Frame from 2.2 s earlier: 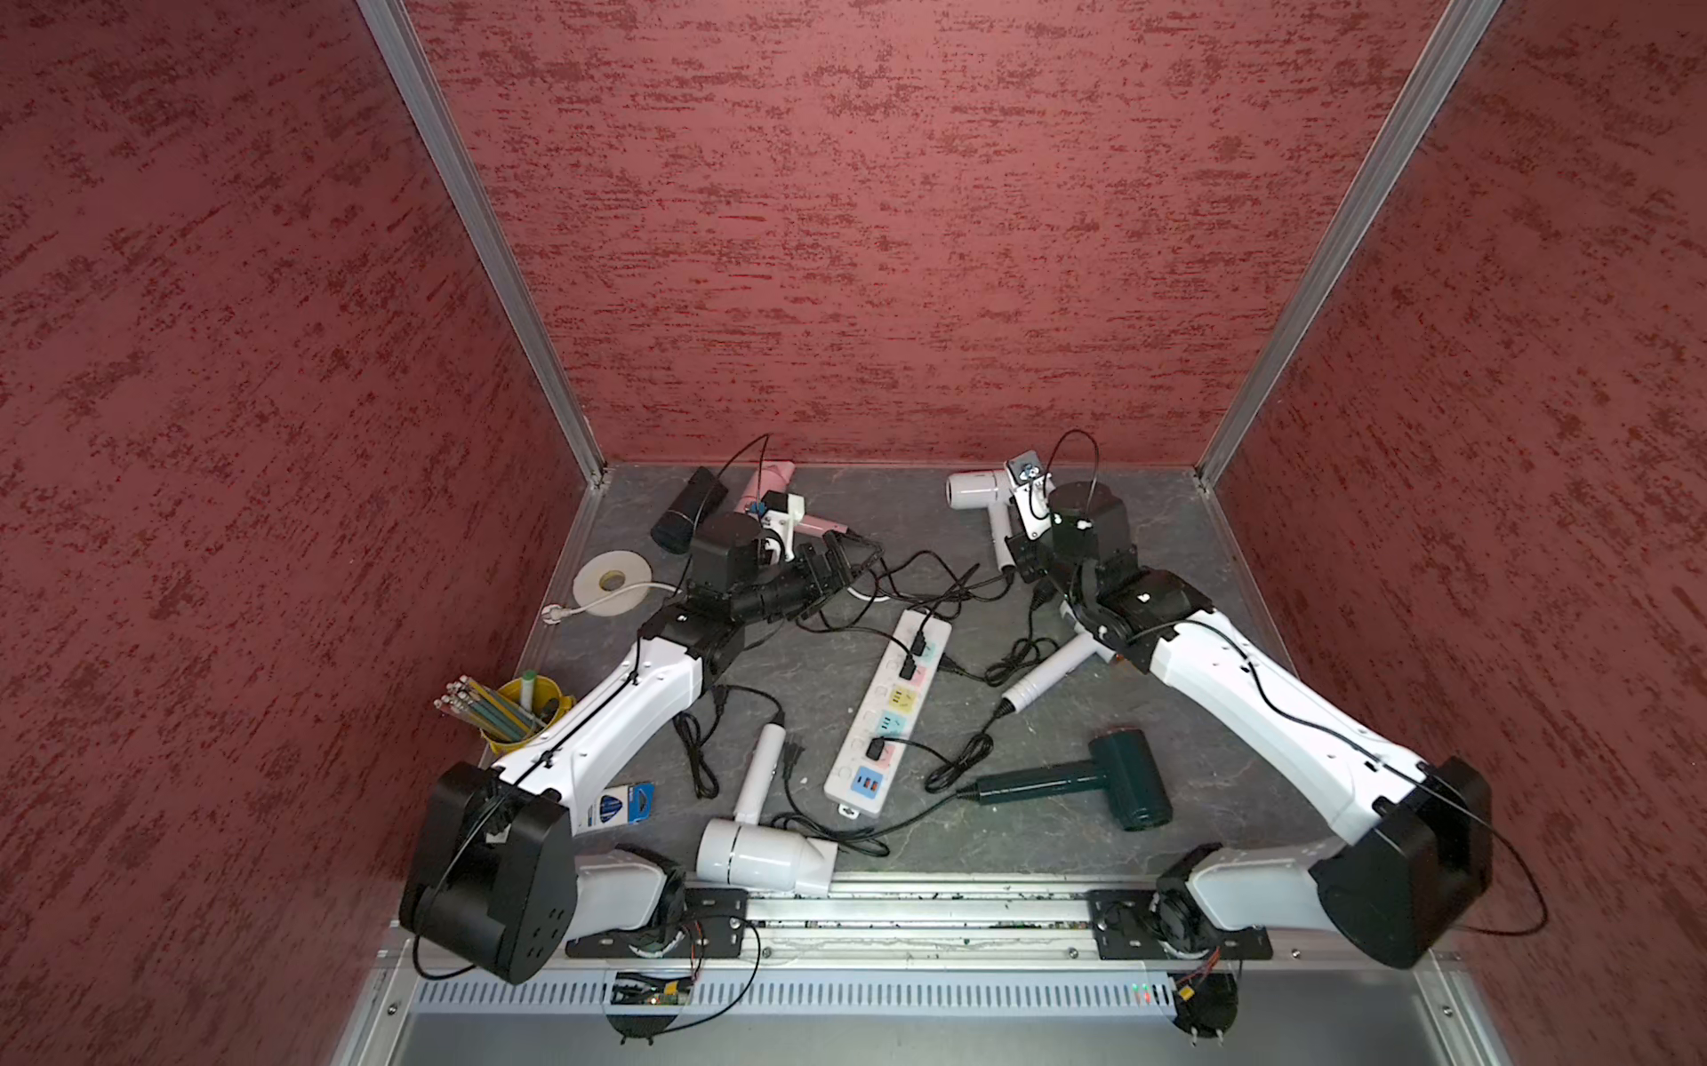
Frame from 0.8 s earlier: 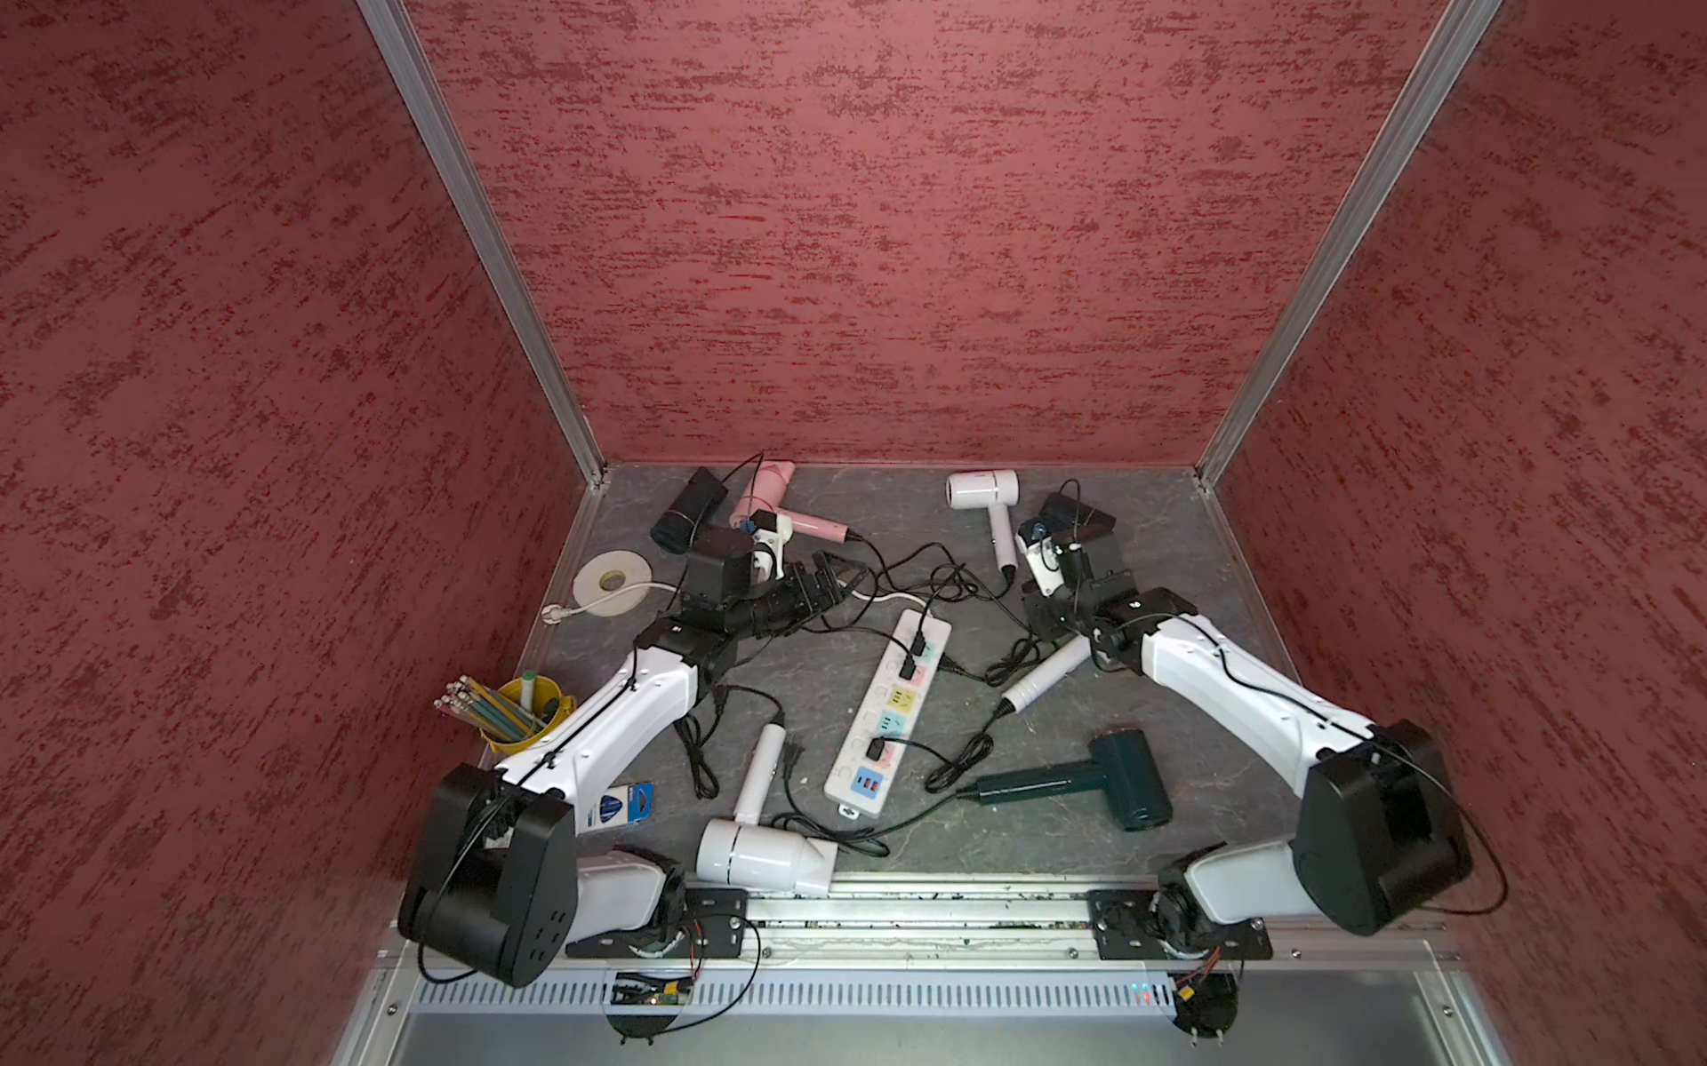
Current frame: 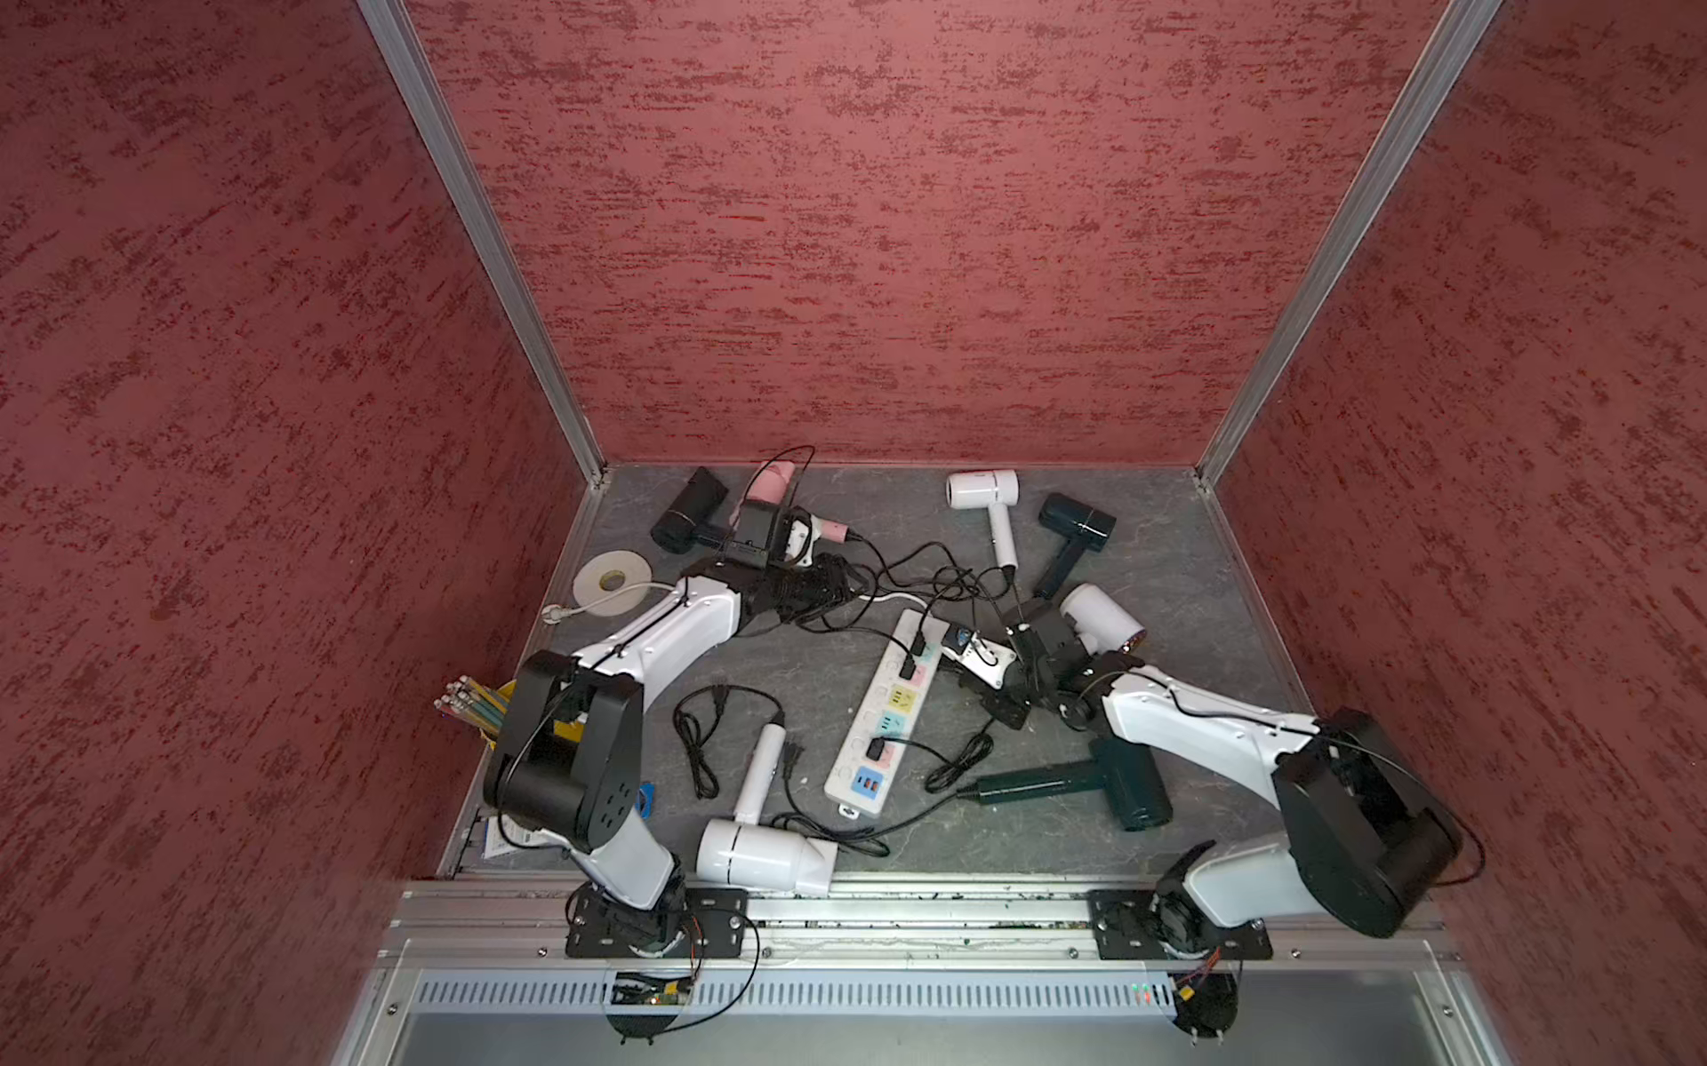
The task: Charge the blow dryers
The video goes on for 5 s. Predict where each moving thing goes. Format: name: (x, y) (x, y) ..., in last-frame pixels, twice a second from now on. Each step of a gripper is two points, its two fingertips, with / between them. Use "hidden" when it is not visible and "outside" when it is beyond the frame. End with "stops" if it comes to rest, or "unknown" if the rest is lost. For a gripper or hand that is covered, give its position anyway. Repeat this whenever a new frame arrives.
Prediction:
white power strip: (888, 714) (888, 714) (888, 714) (883, 712) (871, 706) (861, 701) stops
robot's left gripper: (842, 600)/(868, 587) (860, 630)/(879, 624) (859, 642)/(877, 637) (865, 652)/(880, 648) (857, 646)/(872, 641) (860, 632)/(874, 627) stops
robot's right gripper: (973, 685)/(975, 681) (956, 704)/(958, 699) (955, 703)/(956, 698) (951, 693)/(953, 688) (936, 685)/(938, 681) (926, 686)/(928, 682) stops

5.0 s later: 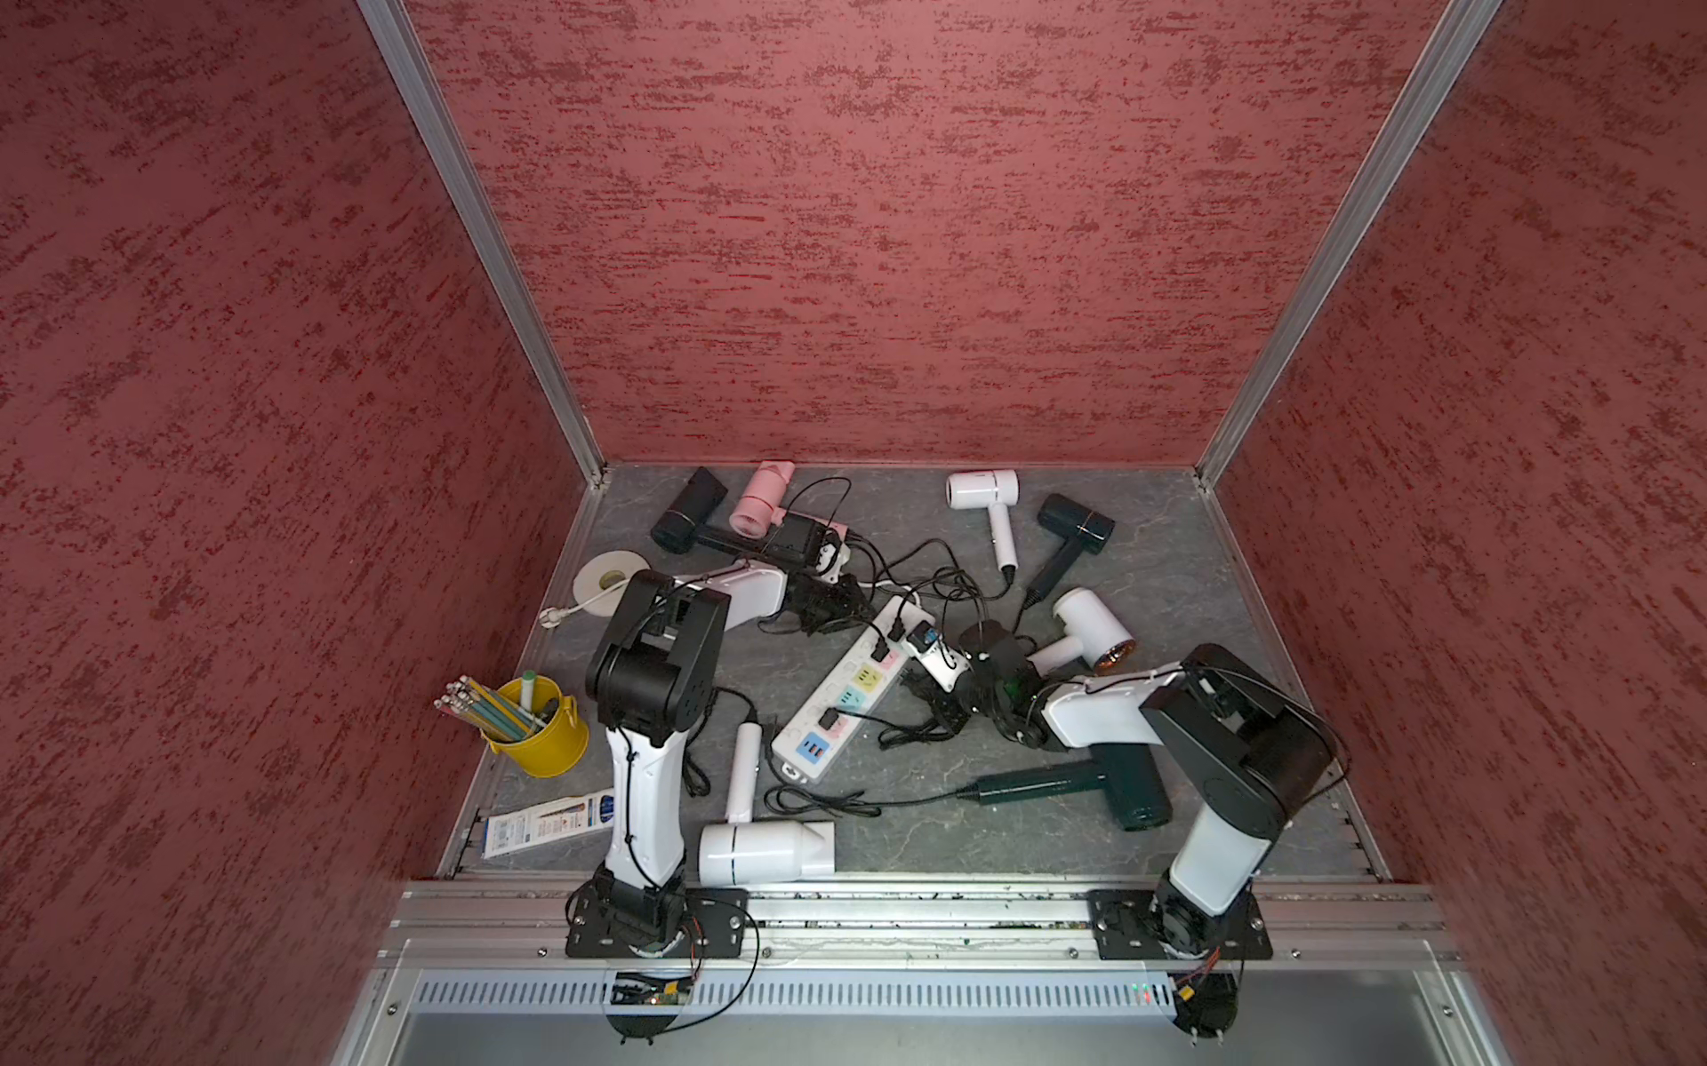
robot's left gripper: (864, 621)/(877, 617) (865, 619)/(877, 615) (866, 619)/(877, 615) (865, 619)/(876, 616) (865, 619)/(876, 616) (866, 629)/(876, 626) (865, 628)/(877, 624) (833, 607)/(873, 592) (759, 608)/(813, 600) (715, 620)/(772, 606) (703, 642)/(757, 604)
robot's right gripper: (914, 688)/(917, 684) (908, 680)/(911, 677) (907, 679)/(910, 676) (908, 675)/(911, 672) (908, 672)/(912, 669) (912, 675)/(922, 667) (915, 658)/(937, 641) (928, 629)/(970, 601) (971, 648)/(1024, 614) (968, 615)/(1016, 604) (970, 609)/(1026, 603)

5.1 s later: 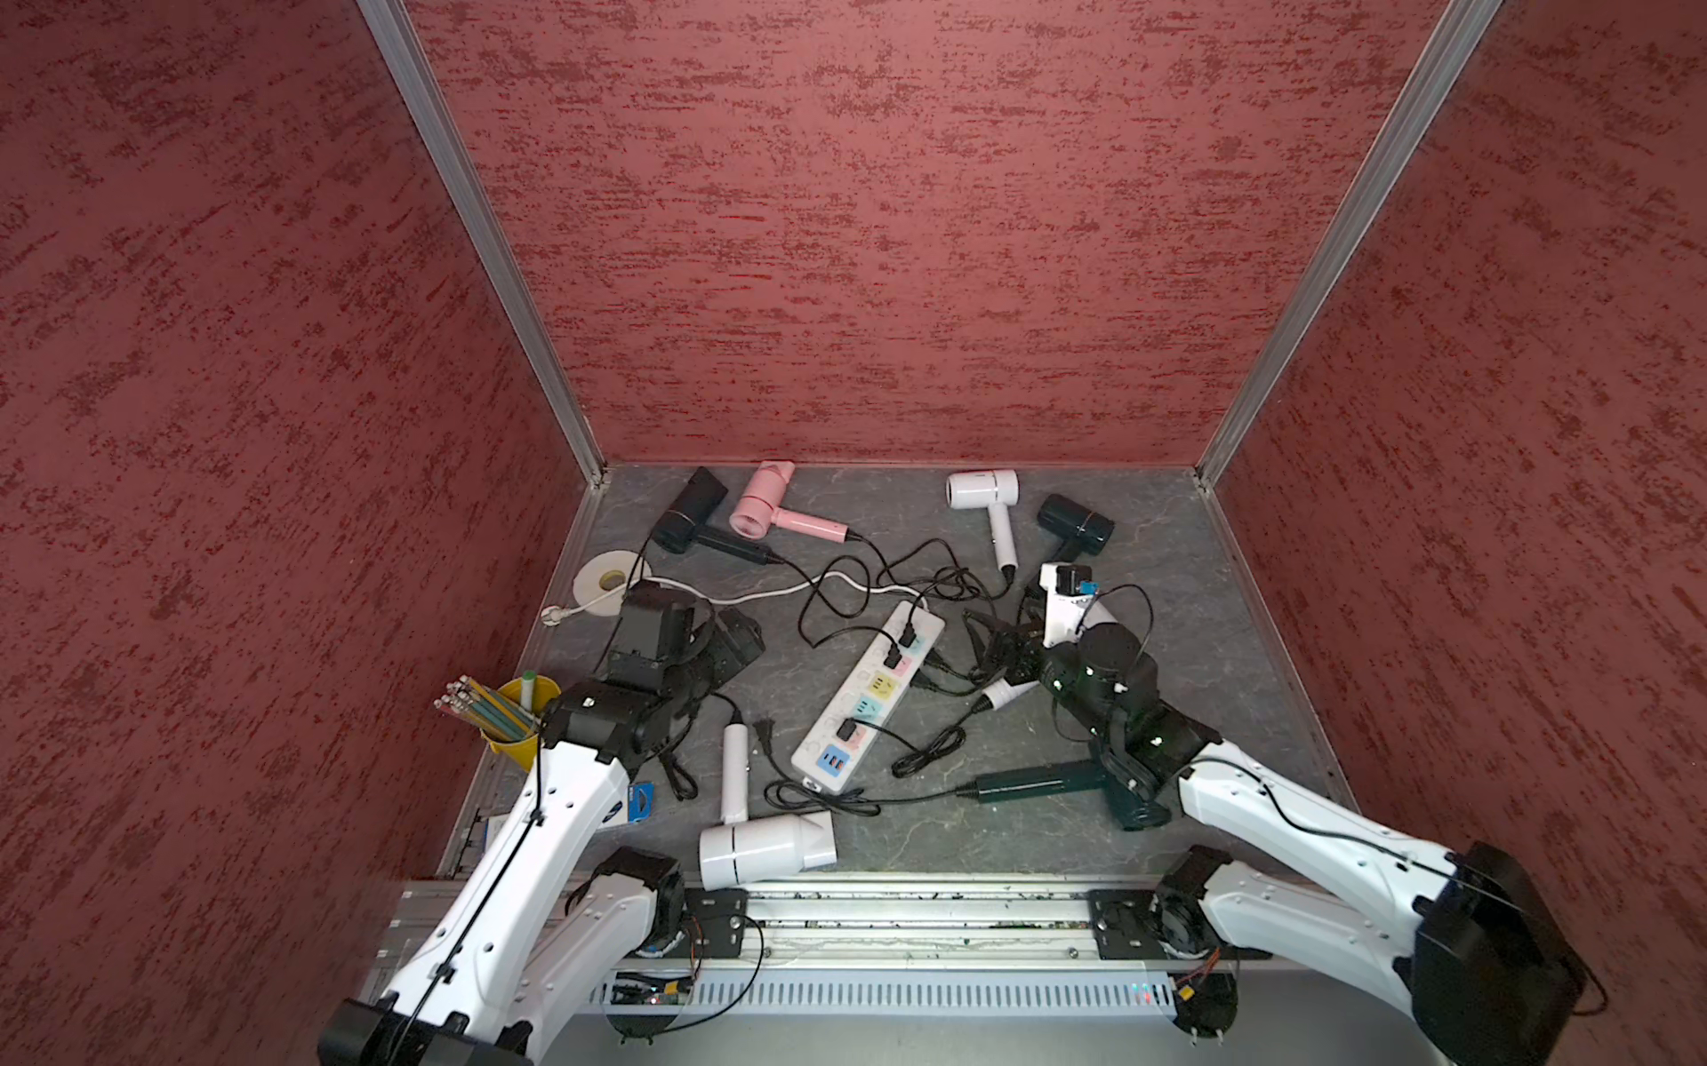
white power strip: (867, 698) (868, 696) (869, 694) (867, 685) (864, 667) stops
large white blow dryer: (760, 831) (772, 826) (785, 821) (799, 807) (802, 790) stops
bundled black cord of the large white dryer: (686, 744) (683, 746) (681, 748) (679, 750) (676, 750) (667, 752) (661, 754) (661, 754) (664, 751) (684, 720) (701, 669)
robot's left gripper: (704, 671)/(757, 628) (700, 777)/(748, 729) (725, 777)/(760, 750) (744, 761)/(768, 746) (752, 730)/(776, 716) (725, 740)/(748, 725) (671, 738)/(730, 695) (641, 741)/(686, 690) (669, 736)/(685, 720) (677, 699)/(682, 695) (690, 619)/(695, 616)
robot's right gripper: (967, 613)/(1024, 605) (935, 655)/(985, 632) stops

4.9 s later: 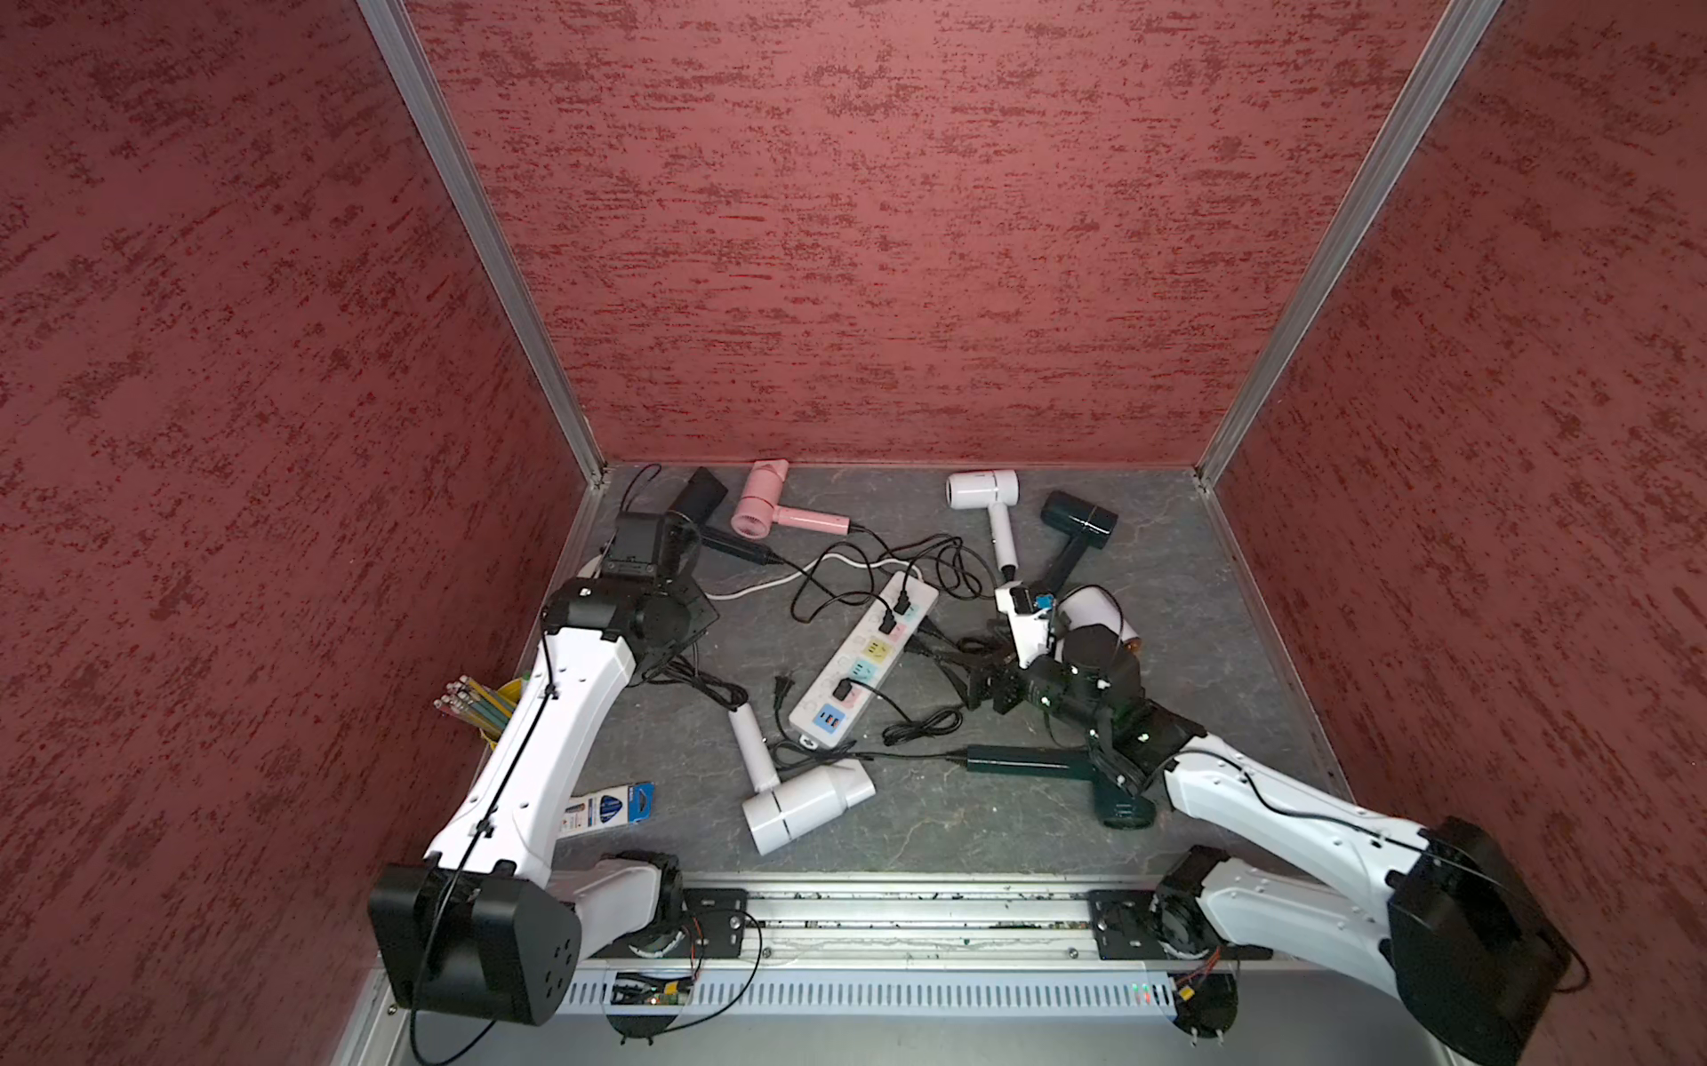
bundled black cord of the large white dryer: (693, 672) (741, 658) (780, 653) (795, 661) (798, 660) (807, 653) (804, 648) (787, 645) (789, 626) (799, 612) (802, 615)
robot's left gripper: (685, 627)/(690, 624) (757, 599)/(760, 594) (799, 614)/(802, 609) (817, 627)/(819, 622) (824, 626)/(826, 621) (832, 633)/(833, 628) (830, 642)/(840, 613) (763, 622)/(789, 573) (723, 622)/(771, 597) (744, 628)/(799, 615) (769, 623)/(829, 632)
robot's right gripper: (938, 655)/(986, 626) (911, 669)/(949, 630) (857, 673)/(887, 628) (838, 643)/(859, 611) (826, 653)/(846, 619) (817, 652)/(832, 628) (819, 639)/(820, 637) (817, 630)/(819, 627) (808, 612)/(809, 610) (827, 606)/(829, 605) (825, 613)/(826, 611)

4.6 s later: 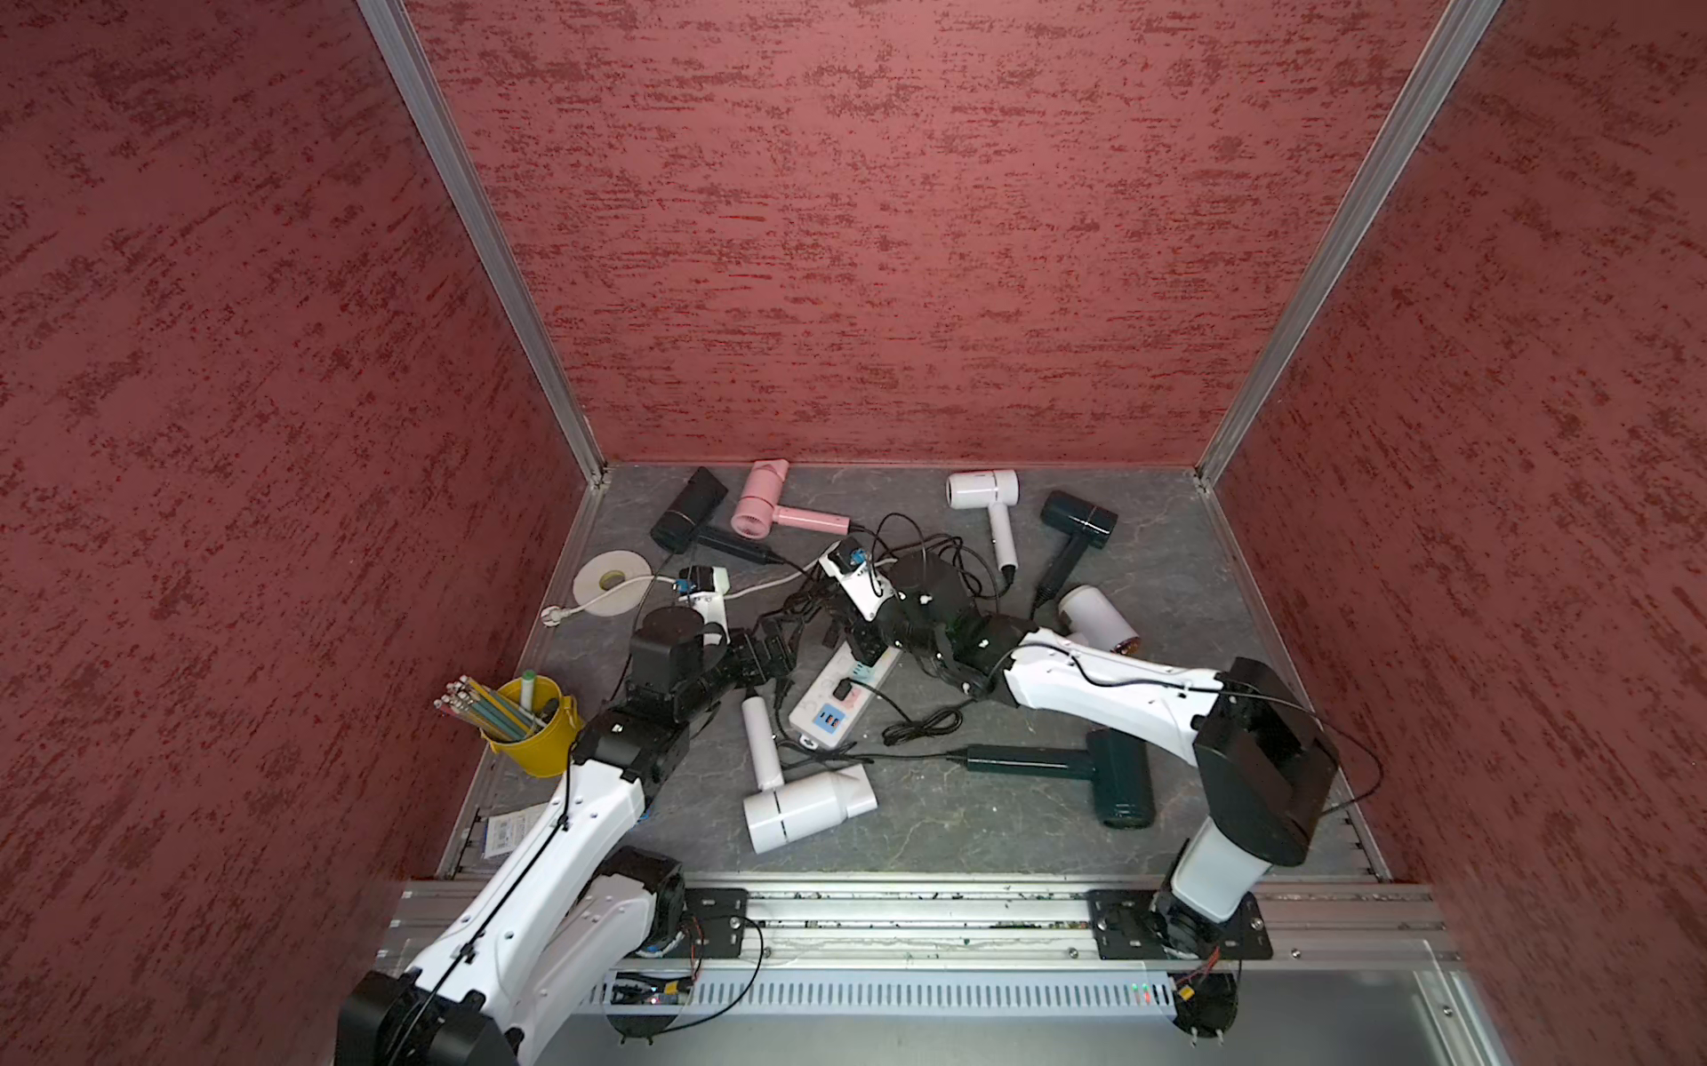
robot's left gripper: (747, 631)/(802, 621) (767, 622)/(827, 631) (768, 611)/(814, 617) (780, 610)/(821, 617) (792, 613)/(803, 614) (789, 620)/(796, 621) (793, 620)/(799, 622) (792, 619)/(798, 621) (795, 619)/(801, 620) (772, 613)/(816, 619) (752, 613)/(804, 613)
robot's right gripper: (827, 604)/(829, 602) (824, 617)/(825, 616) (822, 633)/(823, 632) (811, 628)/(813, 626) (799, 640)/(800, 638) (804, 671)/(817, 649) (806, 672)/(816, 651) (811, 666)/(819, 653) (810, 667)/(814, 660) (817, 653)/(820, 648) (858, 625)/(862, 621)

